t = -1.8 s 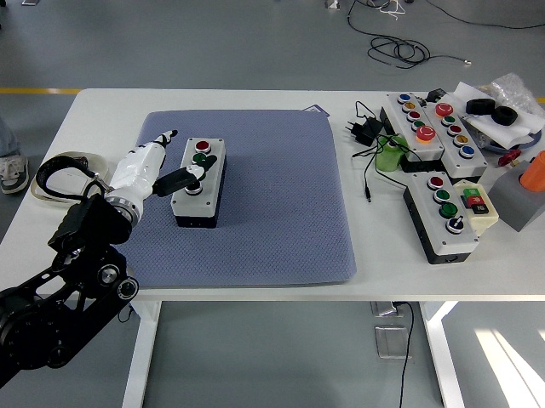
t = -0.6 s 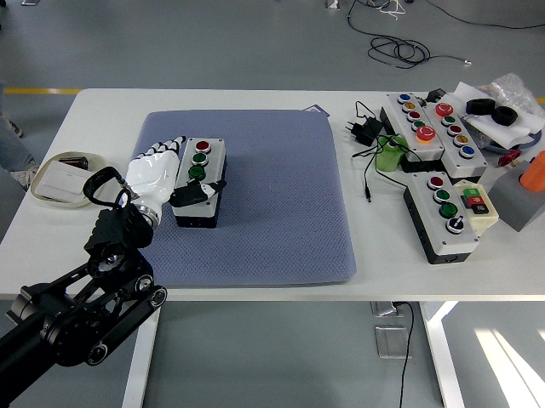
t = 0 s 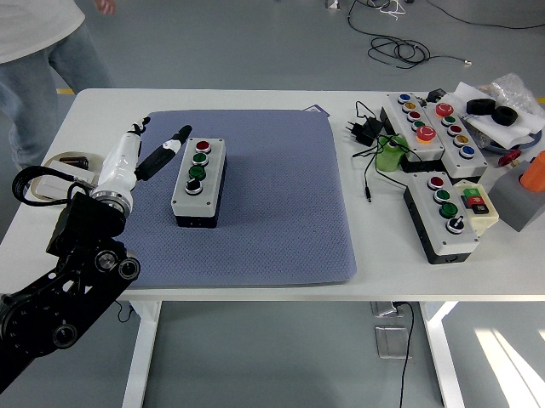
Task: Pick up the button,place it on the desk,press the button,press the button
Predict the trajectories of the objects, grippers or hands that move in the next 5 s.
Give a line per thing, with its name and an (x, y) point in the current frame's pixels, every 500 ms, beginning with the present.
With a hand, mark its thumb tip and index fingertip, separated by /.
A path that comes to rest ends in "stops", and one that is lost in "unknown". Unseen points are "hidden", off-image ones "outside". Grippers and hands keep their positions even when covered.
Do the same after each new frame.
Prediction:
grey four-button control box: (199, 182) (199, 182) (193, 183) (190, 184) (191, 184) (191, 184) (191, 184) (187, 184) stops
white and black robot hand: (189, 127)/(149, 119) (161, 115)/(126, 113) (162, 122)/(125, 118) (167, 130)/(127, 123) (182, 144)/(137, 120) (195, 162)/(149, 121) (195, 167)/(151, 127) (195, 167)/(150, 127) (201, 169)/(157, 128) (213, 185)/(171, 146) (211, 187)/(168, 150)
human hand with watch on the right: (100, 9)/(111, 14) (169, 47)/(189, 60) (186, 105)/(215, 131) (207, 123)/(243, 147) (193, 72)/(219, 79) (165, 37)/(175, 41) (178, 89)/(217, 97) (174, 138)/(224, 150) (165, 154)/(216, 160) outside outside
human hand with bracelet on the left: outside outside outside (33, 48)/(35, 54) (34, 59)/(35, 65) outside outside outside (3, 25)/(4, 32) outside outside

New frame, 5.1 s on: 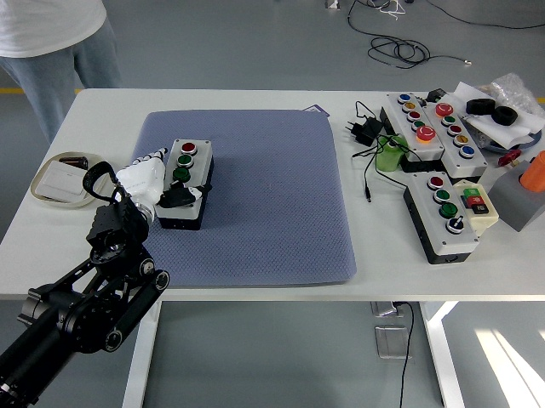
grey four-button control box: (184, 184) (185, 185) (186, 184) (184, 183) (182, 180) (178, 179) (174, 177) (189, 172) (208, 165) (223, 170) (238, 184)
white and black robot hand: (210, 187)/(167, 150) (213, 193)/(169, 157) (215, 194)/(172, 157) (212, 193)/(172, 156) (201, 191)/(167, 156) (191, 191)/(161, 157) (185, 189)/(155, 156) (197, 185)/(172, 149) (209, 181)/(191, 140) (220, 188)/(211, 143) (233, 201)/(232, 155)

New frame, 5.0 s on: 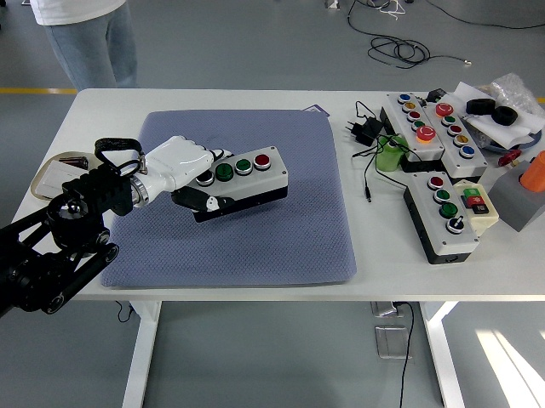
grey four-button control box: (238, 184) (241, 191) (247, 204) (245, 208) (243, 209) (240, 209) (235, 210) stops
white and black robot hand: (233, 201)/(232, 155) (234, 209)/(239, 162) (240, 223)/(250, 174) (238, 226)/(248, 179) (235, 228)/(247, 181) (229, 227)/(246, 181) (221, 228)/(244, 181) (212, 236)/(241, 180) (211, 239)/(238, 176) (216, 204)/(235, 133) (226, 176)/(245, 102)

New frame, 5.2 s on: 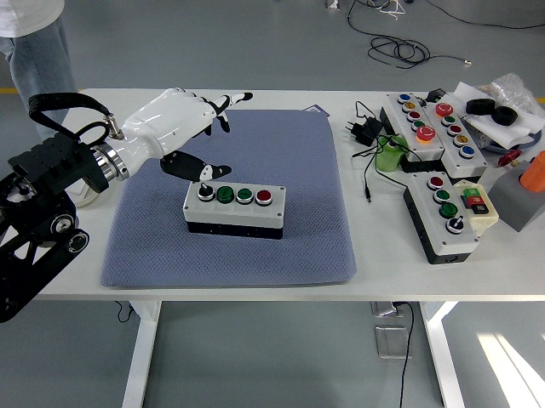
white and black robot hand: (231, 169)/(252, 95) (218, 200)/(248, 149) (211, 210)/(243, 177) (217, 213)/(247, 186) (218, 217)/(246, 190) (215, 219)/(243, 190) (215, 224)/(244, 193) (221, 214)/(251, 188) (233, 214)/(265, 188) (232, 218)/(262, 191) (230, 222)/(262, 194)

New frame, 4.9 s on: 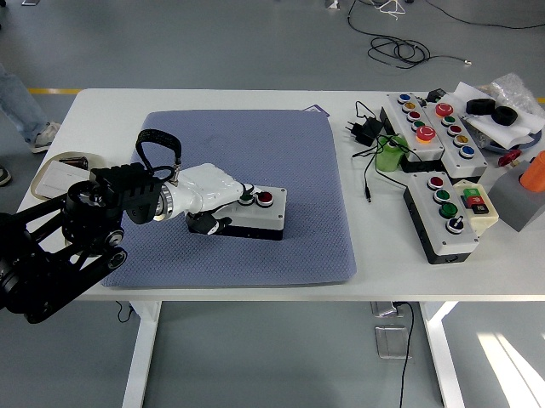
white and black robot hand: (231, 221)/(261, 193) (229, 227)/(262, 199) (231, 227)/(264, 199) (229, 195)/(260, 163) (196, 127)/(199, 81) (134, 70)/(126, 40) (61, 51)/(86, 55) (44, 52)/(76, 63) (43, 51)/(76, 62) (47, 57)/(79, 67) (49, 58)/(78, 68)

